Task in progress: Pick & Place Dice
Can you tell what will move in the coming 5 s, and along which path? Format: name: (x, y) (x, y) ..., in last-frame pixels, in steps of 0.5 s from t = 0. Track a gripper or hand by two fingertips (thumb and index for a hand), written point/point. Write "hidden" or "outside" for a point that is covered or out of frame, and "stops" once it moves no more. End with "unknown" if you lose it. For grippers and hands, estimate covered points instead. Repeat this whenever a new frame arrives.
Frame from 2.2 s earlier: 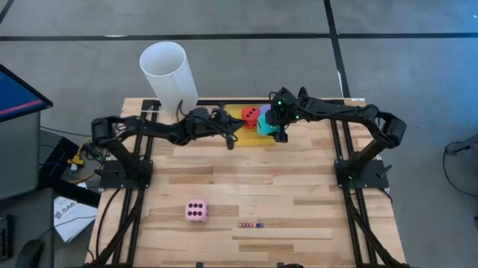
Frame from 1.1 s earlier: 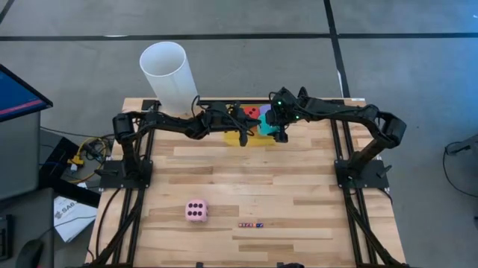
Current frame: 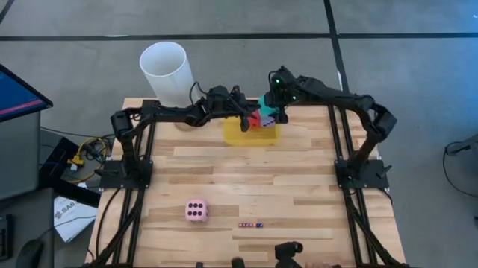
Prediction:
large teal die: (268, 106) (264, 105) (262, 105) (260, 105) (257, 107) stops
hand on the right: outside (302, 266)/(296, 260) (300, 265)/(294, 259) (298, 264)/(291, 258) (293, 266)/(285, 260) (291, 265)/(284, 259) (289, 264)/(283, 259) (289, 265)/(282, 259) (290, 266)/(283, 260) (292, 266)/(285, 261) (294, 267)/(287, 263)
robot's right gripper: (268, 116)/(266, 98) (264, 116)/(261, 98) (262, 115)/(259, 98) (260, 114)/(256, 97) stops

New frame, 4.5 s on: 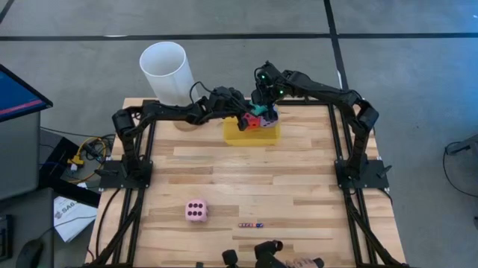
hand on the right: (292, 266)/(285, 261) (294, 267)/(287, 263) (296, 267)/(290, 264) (297, 266)/(291, 263) (297, 265)/(291, 261) (295, 264)/(289, 259) (294, 264)/(288, 259) (294, 264)/(287, 258) (294, 264)/(287, 258) (298, 263)/(291, 257) (305, 263)/(298, 257)

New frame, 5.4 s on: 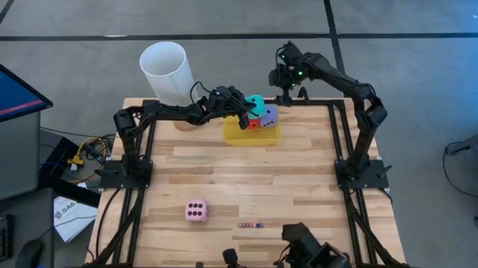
robot's left gripper: (254, 105)/(254, 105) (255, 105)/(255, 105) (256, 104)/(256, 104) (255, 111)/(255, 111) (250, 113)/(250, 113) (245, 111)/(245, 111) (240, 111)/(240, 111) (240, 110)/(240, 111) (241, 110)/(241, 110) stops
robot's right gripper: (271, 102)/(270, 86) (272, 100)/(272, 84) (272, 100)/(271, 84) (270, 105)/(269, 92) (264, 104)/(265, 91) (265, 93)/(268, 80) (265, 90)/(268, 78) (261, 90)/(265, 77) (266, 81)/(266, 81) (268, 76)/(268, 76) (272, 71)/(272, 71)

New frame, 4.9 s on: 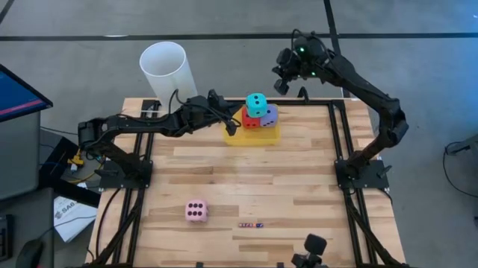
robot's left gripper: (242, 105)/(242, 105) (239, 109)/(239, 110) (230, 106)/(231, 106) (230, 105)/(231, 105) (237, 110)/(237, 110) (236, 107)/(236, 107) (237, 105)/(237, 106) (237, 109)/(237, 110) (240, 109)/(240, 109) (243, 106)/(243, 106) (245, 107)/(245, 107)
robot's right gripper: (272, 70)/(273, 70) (272, 79)/(272, 79) (282, 87)/(282, 87) (283, 95)/(283, 95) (284, 99)/(284, 99) (289, 88)/(289, 88) (292, 90)/(292, 90) (284, 96)/(284, 96) (274, 100)/(274, 100) (271, 98)/(271, 98) (269, 101)/(269, 101)

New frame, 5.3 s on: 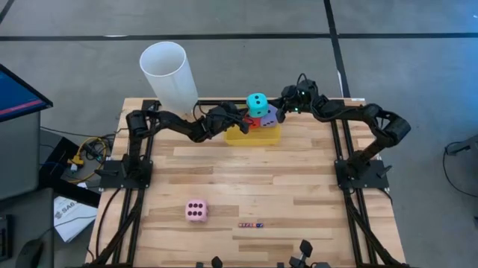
robot's right gripper: (268, 102)/(268, 102) (265, 106)/(265, 106) (264, 107)/(264, 107) (262, 107)/(262, 107) (262, 107)/(262, 107) stops

